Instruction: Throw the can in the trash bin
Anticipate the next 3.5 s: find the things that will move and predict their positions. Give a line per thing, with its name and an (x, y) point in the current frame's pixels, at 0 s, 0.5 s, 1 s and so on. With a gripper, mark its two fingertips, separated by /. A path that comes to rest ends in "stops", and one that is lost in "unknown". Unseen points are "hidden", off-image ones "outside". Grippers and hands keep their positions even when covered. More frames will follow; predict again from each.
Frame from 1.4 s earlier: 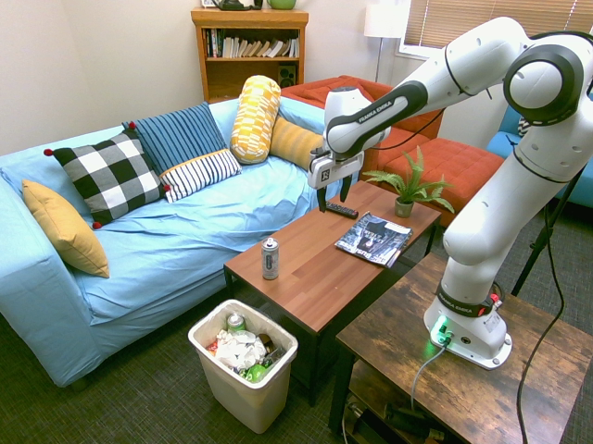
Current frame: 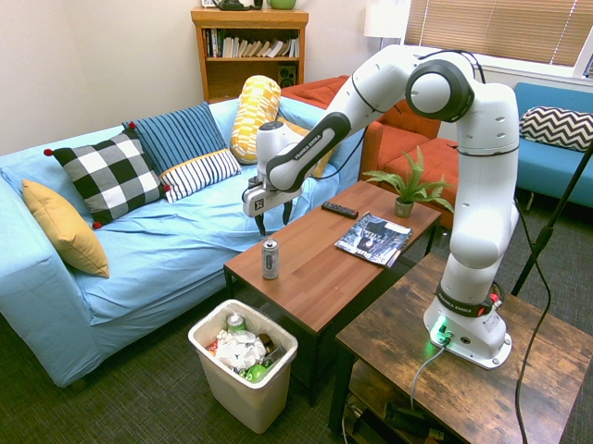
silver drink can: (270, 259) (270, 259) (270, 259) (270, 259) (270, 259) (268, 255) (246, 250) (232, 286)
robot gripper: (263, 235)/(285, 224) (263, 245)/(285, 233) (258, 253)/(281, 242) (259, 257)/(280, 246) (261, 259)/(281, 249) (263, 258)/(276, 250) (242, 255)/(255, 246) (229, 291)/(241, 279)

